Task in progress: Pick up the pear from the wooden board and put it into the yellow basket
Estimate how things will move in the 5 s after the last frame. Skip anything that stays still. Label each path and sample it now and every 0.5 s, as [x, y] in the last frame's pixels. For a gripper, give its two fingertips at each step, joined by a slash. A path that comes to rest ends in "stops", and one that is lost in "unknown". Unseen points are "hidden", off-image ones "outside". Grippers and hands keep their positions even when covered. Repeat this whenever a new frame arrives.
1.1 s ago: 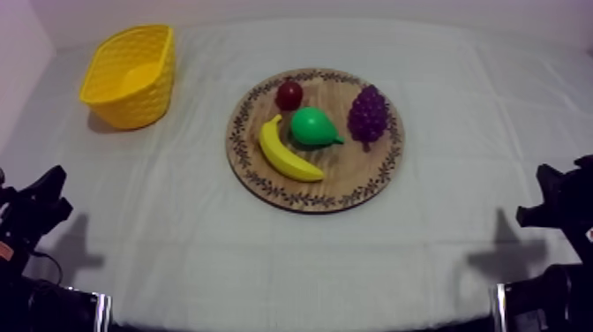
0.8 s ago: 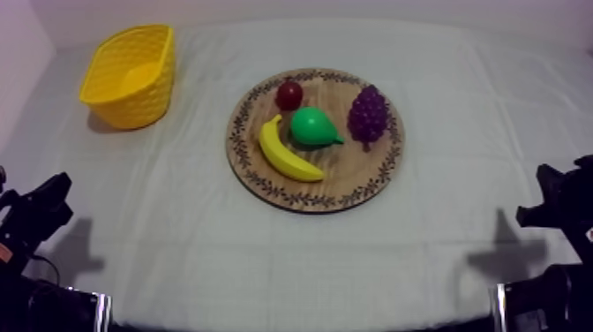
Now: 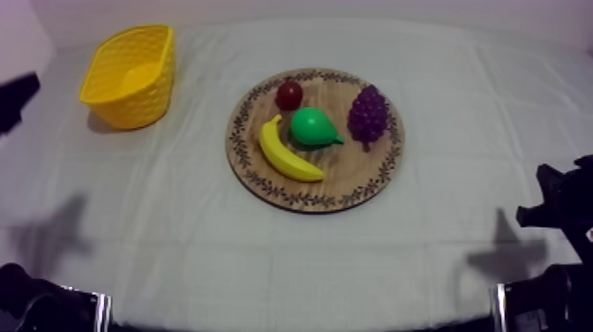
green toy pear: [314, 127] [314, 127] [314, 127] [314, 127] [314, 127] [314, 127] [314, 127] [314, 127] hidden hidden [253, 13]
robot's left gripper: [34, 88]/[42, 87] outside [278, 56]/[289, 60] [281, 113]/[290, 122] [254, 104]/[283, 138] [256, 103]/[294, 144] [251, 106]/[296, 151] [271, 111]/[306, 157] [292, 112]/[322, 152] [295, 118]/[322, 148] [230, 36]/[267, 61]

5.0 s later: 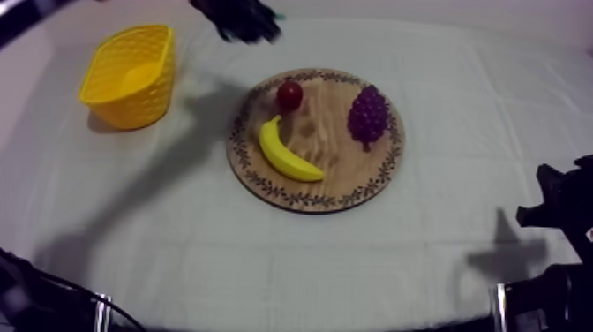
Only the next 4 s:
green toy pear: [253, 13] [192, 37] [131, 61] [127, 80] [127, 93] stops
robot's left gripper: [221, 27]/[258, 51] [117, 19]/[154, 29] [105, 72]/[138, 76] [113, 81]/[149, 85] [120, 69]/[131, 70] [97, 78]/[97, 78] [77, 149]/[77, 149] [64, 184]/[64, 184] [64, 175]/[64, 175]

